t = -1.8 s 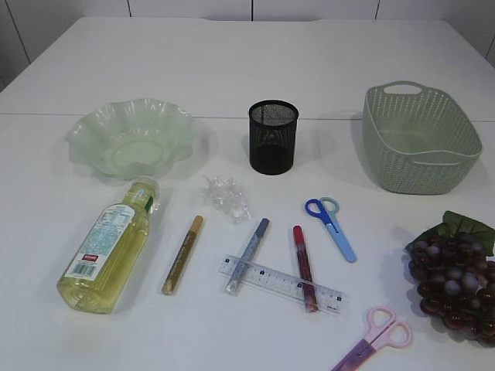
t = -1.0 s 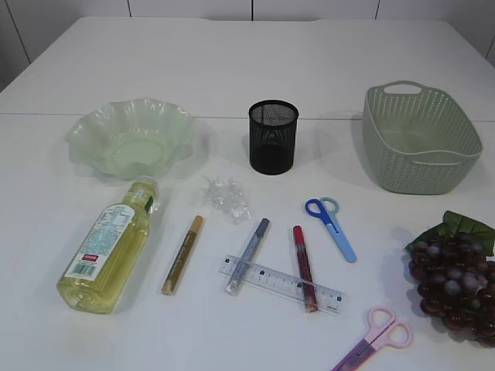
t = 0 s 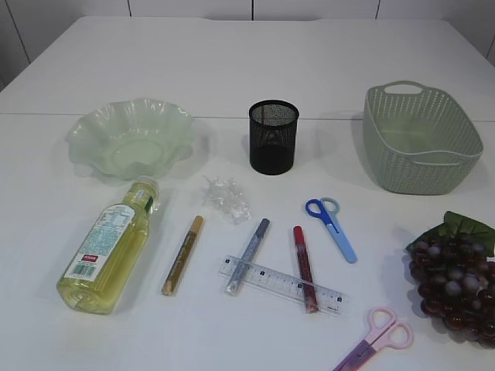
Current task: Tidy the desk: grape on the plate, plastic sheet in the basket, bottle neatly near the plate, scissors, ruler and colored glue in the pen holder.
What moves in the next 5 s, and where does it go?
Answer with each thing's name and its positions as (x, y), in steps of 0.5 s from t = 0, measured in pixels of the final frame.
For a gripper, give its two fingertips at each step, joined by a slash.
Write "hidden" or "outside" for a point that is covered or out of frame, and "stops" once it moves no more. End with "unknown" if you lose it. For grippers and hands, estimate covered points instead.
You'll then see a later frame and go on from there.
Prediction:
bunch of dark red grapes: (457, 279) (457, 279) (457, 279) (457, 279) (456, 279) (454, 279) (450, 279) (447, 283) (442, 260) (434, 216) (411, 143)
robot's left gripper: outside outside outside outside/(19, 194) outside/(23, 193) stops
robot's right gripper: outside outside outside (451, 251)/outside (428, 275)/(480, 283) (410, 280)/(460, 289) (415, 282)/(439, 285) (417, 281)/(435, 284) (427, 257)/(445, 260) (413, 222)/(429, 227) (409, 78)/(423, 87)

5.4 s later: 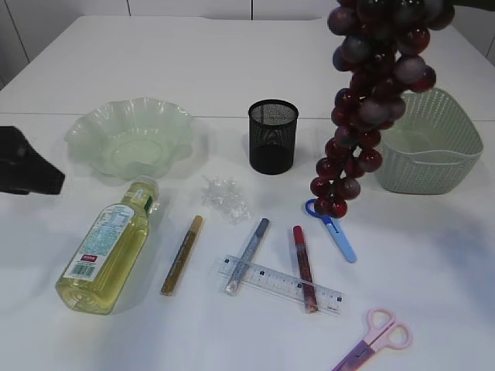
bunch of dark red grapes: (373, 73) (338, 62) (343, 64) (340, 62) (332, 69) (324, 76) (316, 83) (305, 75) (295, 67) (285, 58) (212, 53)
robot's left gripper: (35, 183)/(60, 184) (159, 80)/(172, 89) (243, 38)/(271, 58) (324, 40)/(357, 60) (360, 58)/(394, 82) (379, 33)/(416, 56) (388, 40)/(404, 50) (390, 40)/(404, 50) (391, 44)/(404, 53) (345, 27)/(357, 34) outside
robot's right gripper: outside outside outside outside outside outside outside outside outside outside outside/(403, 13)

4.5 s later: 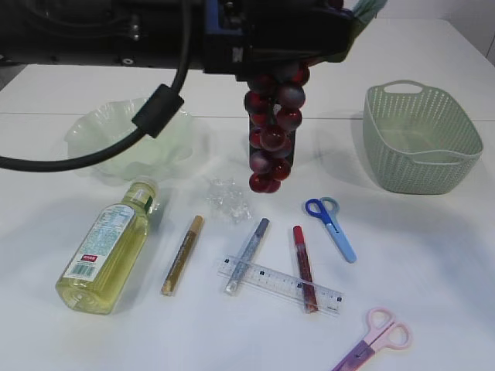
bunch of dark red grapes: (285, 58) (209, 53) (132, 48) (107, 61) (115, 87) (125, 102) (137, 110) (148, 118) stops
robot's left gripper: (341, 26)/(352, 32) outside outside (143, 11)/(156, 14) (138, 76)/(150, 78) (131, 80)/(159, 86) (130, 78)/(159, 82) (123, 117)/(149, 123) (66, 100)/(97, 107) outside/(34, 154) outside/(10, 192)
robot's right gripper: outside outside/(408, 18) (488, 94)/outside (493, 99)/outside (492, 99)/outside (483, 105)/outside (483, 105)/outside (483, 105)/outside (479, 110)/outside (478, 117)/outside (404, 131)/(448, 128)

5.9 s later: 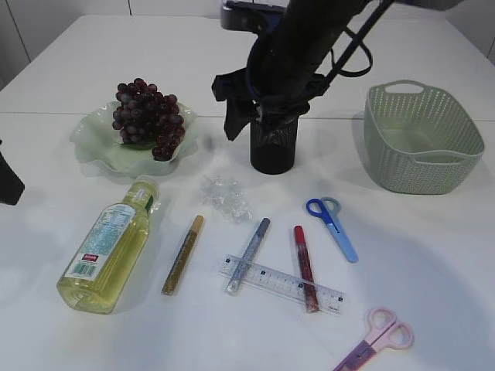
crumpled clear plastic sheet: (227, 199) (227, 199) (227, 199) (228, 199) (230, 201) (231, 202) (228, 200) (214, 193) (211, 189) (211, 185) (208, 182)
robot's left gripper: outside/(15, 194) outside/(18, 187) outside/(21, 181) outside/(21, 180) outside/(29, 184) stops
robot's right gripper: (228, 133)/(260, 129) (205, 156)/(230, 145) (204, 171)/(228, 160) (210, 190)/(235, 175) (208, 191)/(237, 175) (208, 196)/(237, 180) (210, 200)/(236, 186) (217, 198)/(230, 191) (208, 197)/(234, 187) (194, 178)/(228, 177) (187, 150)/(222, 156)

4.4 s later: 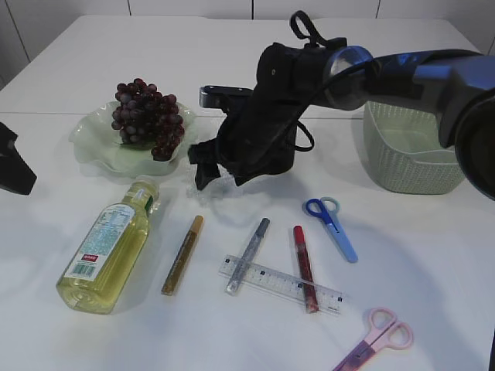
crumpled clear plastic sheet: (211, 185) (209, 183) (206, 180) (203, 186) (207, 190) (229, 175) (295, 125) (374, 103) (409, 134) (424, 146) (431, 150)
robot's left gripper: outside/(29, 184) outside/(29, 184) outside/(29, 184) outside/(29, 183) outside/(29, 183) outside/(29, 183) outside/(28, 186) outside/(23, 199) outside/(27, 205) outside/(30, 198) (9, 165)/(42, 163)
robot's right gripper: (199, 185)/(233, 181) (187, 152)/(222, 158) (189, 153)/(222, 159) (199, 165)/(215, 168) (207, 171)/(208, 172) (224, 161)/(225, 161) (291, 96)/(292, 96) (417, 59)/(418, 59) (445, 74)/(458, 75) (435, 94)/(473, 99) (432, 104)/(472, 107)

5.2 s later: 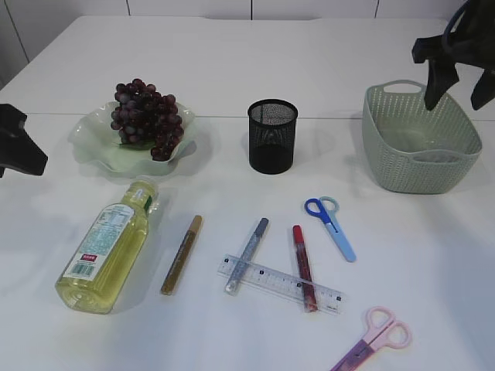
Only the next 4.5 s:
robot's left gripper: (9, 166)/(42, 164) (35, 159)/(68, 160) (80, 160)/(107, 163) (82, 204)/(123, 208) (80, 222)/(129, 229) (84, 236)/(132, 245) (84, 248)/(131, 258) (90, 249)/(133, 259) (89, 262)/(128, 271) (91, 260)/(122, 268)
robot's right gripper: (433, 104)/(475, 104) outside outside outside outside outside stops

